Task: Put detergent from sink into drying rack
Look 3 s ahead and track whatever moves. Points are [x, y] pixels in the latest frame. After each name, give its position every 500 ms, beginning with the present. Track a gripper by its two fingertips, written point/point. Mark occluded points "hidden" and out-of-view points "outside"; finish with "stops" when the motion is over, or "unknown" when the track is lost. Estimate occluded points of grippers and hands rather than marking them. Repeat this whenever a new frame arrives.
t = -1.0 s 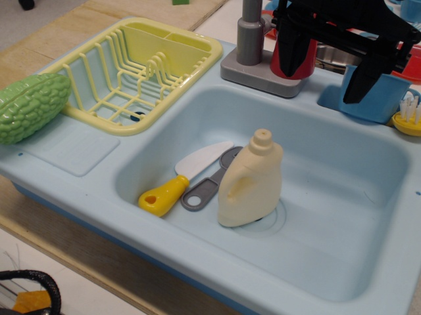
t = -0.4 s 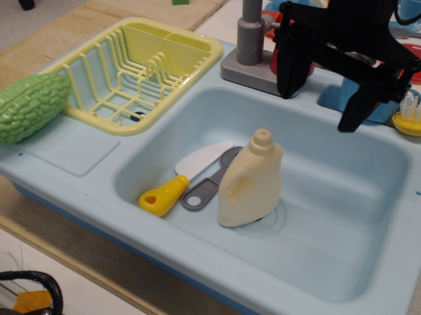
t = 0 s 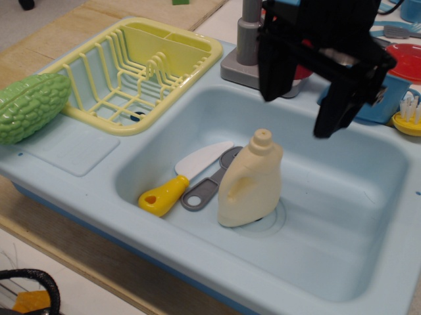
cream detergent bottle: [251, 182] [251, 182] [252, 182] [256, 158] [222, 56] [170, 46] [141, 76]
black robot gripper: [268, 100]/[321, 137] [240, 140]/[293, 176] [224, 172]/[272, 205] [233, 152]/[273, 177] [202, 39]/[241, 69] [137, 4]/[177, 28] [86, 0]/[132, 16]

